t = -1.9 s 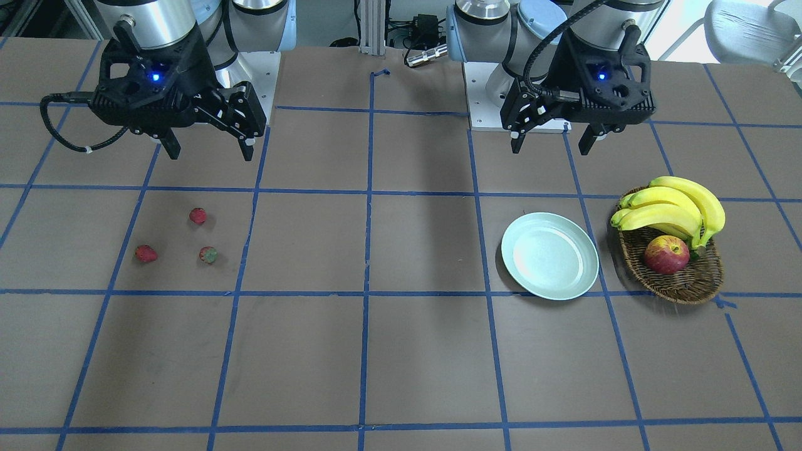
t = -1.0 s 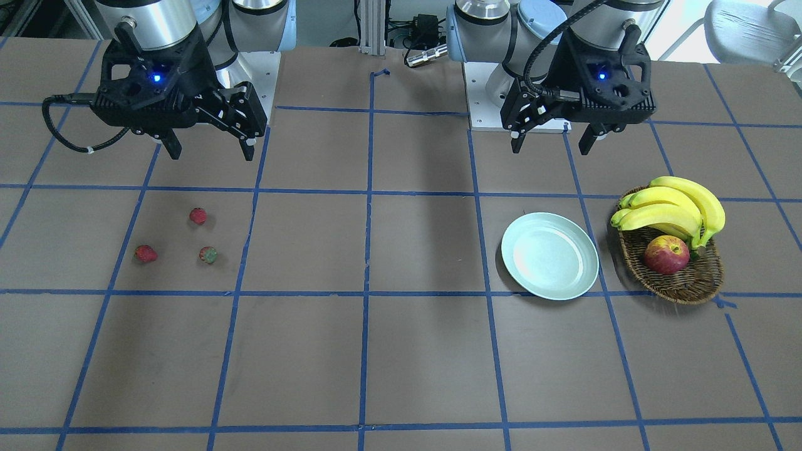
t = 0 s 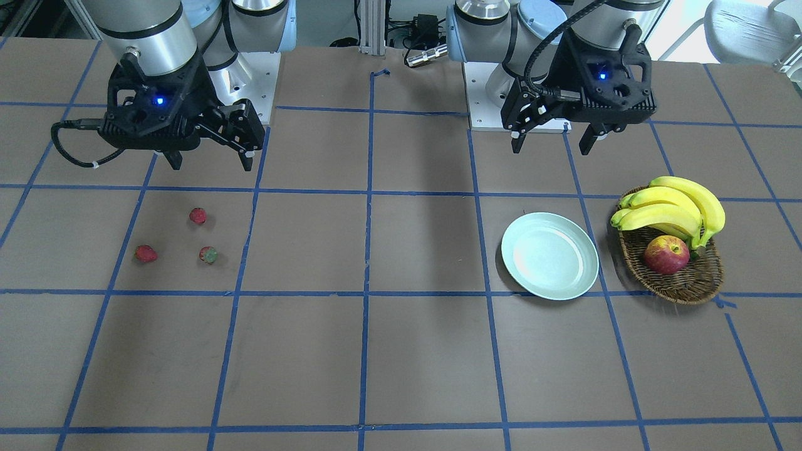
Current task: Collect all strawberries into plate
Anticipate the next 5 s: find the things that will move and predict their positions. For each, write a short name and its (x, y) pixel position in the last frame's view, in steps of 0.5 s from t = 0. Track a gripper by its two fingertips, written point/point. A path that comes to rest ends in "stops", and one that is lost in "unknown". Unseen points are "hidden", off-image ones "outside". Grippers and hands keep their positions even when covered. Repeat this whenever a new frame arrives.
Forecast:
strawberry with green top: (208, 254) (208, 254) (208, 254) (208, 254) (208, 257) (251, 258) (283, 259) hidden hidden (387, 277) hidden
robot's left gripper: (579, 151)/(517, 150) (579, 151)/(518, 150) (579, 150)/(517, 149) (582, 150)/(520, 149) (583, 139)/(520, 138) (584, 133)/(521, 133) (583, 134)/(521, 133) (582, 136)/(520, 135) (588, 143)/(525, 142) (589, 154)/(527, 155) (566, 164)/(512, 173)
robot's right gripper: (247, 166)/(183, 165) (215, 199)/(158, 199) (223, 237)/(175, 237) (230, 248)/(191, 249) (219, 254)/(203, 254) (238, 258)/(222, 257) (313, 261)/(298, 259) (388, 278)/(374, 275) (398, 276)/(378, 271) (360, 256)/(315, 249) (260, 239)/(215, 236)

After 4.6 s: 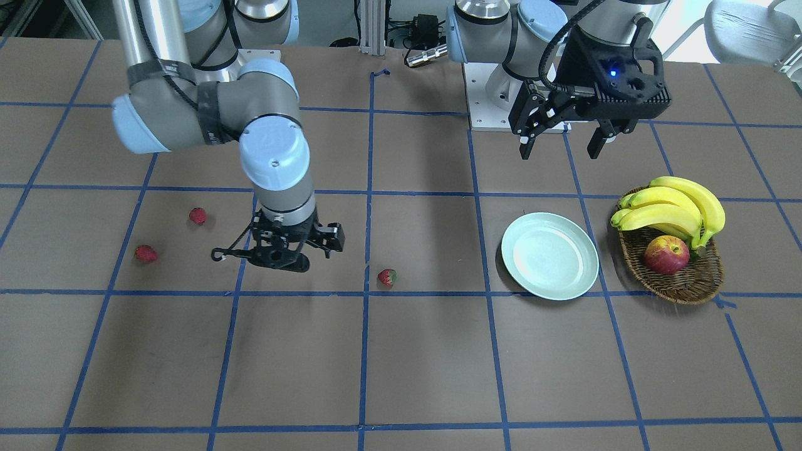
red strawberry: (198, 217) (198, 217) (198, 217) (205, 218) (228, 221) (250, 224) (268, 227) (285, 229) (315, 237) (363, 254) (388, 264)
robot's left gripper: (588, 155)/(526, 156) (555, 172)/(503, 184) (473, 233)/(433, 258) (419, 274)/(386, 303) (403, 268)/(373, 295) (400, 267)/(373, 291) (393, 274)/(382, 283) (437, 281)/(423, 288) (518, 273)/(502, 274) (551, 268)/(536, 266) (566, 268)/(539, 265)
robot's right gripper: (335, 253)/(289, 246) (247, 236)/(202, 234) (220, 222)/(178, 224) (212, 219)/(194, 220) (223, 225)/(208, 225) (263, 226)/(248, 225) (277, 226)/(263, 225) (283, 228)/(268, 226) (332, 242)/(318, 238) (385, 261)/(372, 256) (399, 263)/(383, 257)

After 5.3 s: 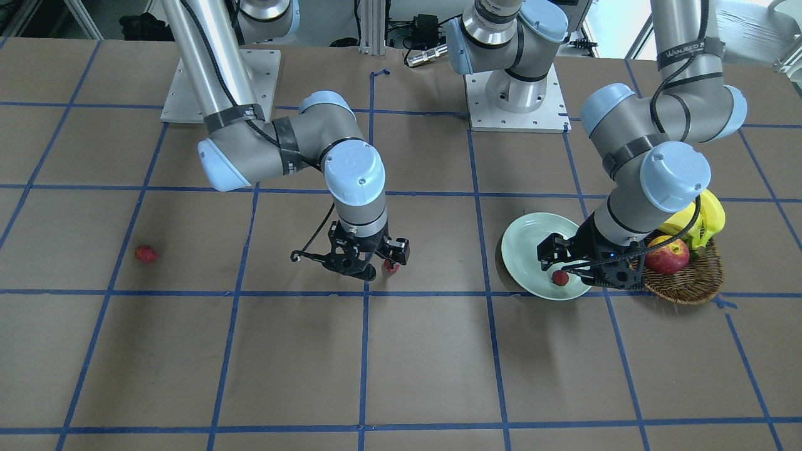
red strawberry: (390, 264) hidden hidden hidden hidden hidden hidden hidden hidden (550, 267) (548, 266)
red strawberry: (147, 254) (147, 254) (147, 254) (147, 254) (148, 254) (154, 254) (230, 250) (300, 249) (352, 251) (388, 253) (391, 254)
robot's left gripper: (588, 272)/(543, 267) (554, 269)/(506, 263) (456, 277)/(409, 273) (412, 276)/(370, 271) (409, 269)/(373, 265) (403, 270)/(388, 269) (478, 273)/(462, 273) (556, 270)/(540, 270) (554, 268)/(540, 267) (573, 274)/(541, 273) (578, 271)/(530, 268)
robot's right gripper: (394, 263)/(361, 253) (300, 254)/(254, 248) (191, 248)/(144, 247) (166, 257)/(123, 257) (170, 260)/(137, 260) (169, 259)/(150, 258) (226, 259)/(206, 259) (328, 246)/(310, 243) (386, 250)/(369, 247) (401, 254)/(378, 249) (385, 255)/(342, 250)

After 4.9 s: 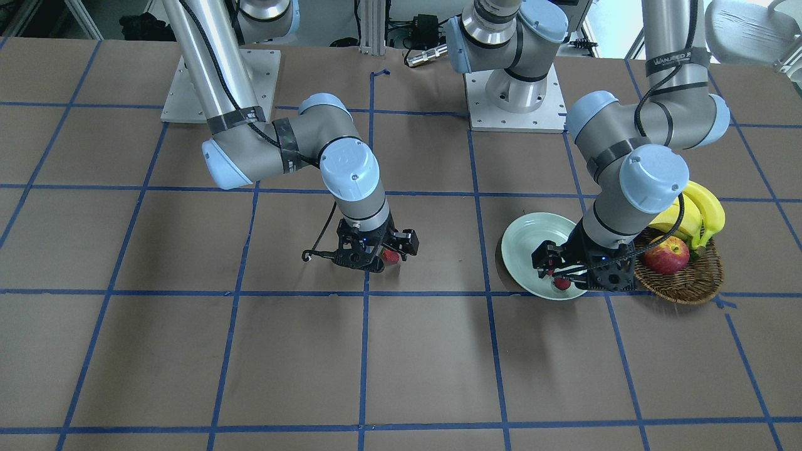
red strawberry: (391, 254) (391, 254) (391, 254) (391, 254) (391, 254) (428, 255) (469, 256) (490, 257) hidden hidden hidden
robot's left gripper: (585, 274)/(538, 271) (522, 260)/(473, 257) (445, 253)/(398, 254) (413, 258)/(370, 260) (410, 257)/(371, 259) (399, 260)/(380, 261) (428, 263)/(412, 262) (531, 261)/(514, 259) (552, 255)/(535, 252) (568, 259)/(528, 253) (599, 263)/(546, 257)
robot's right gripper: (396, 256)/(354, 250) (321, 240)/(274, 236) (259, 213)/(204, 206) (235, 189)/(173, 180) (235, 167)/(172, 159) (229, 166)/(162, 161) (227, 152)/(159, 146) (226, 160)/(158, 155) (227, 167)/(159, 162) stops

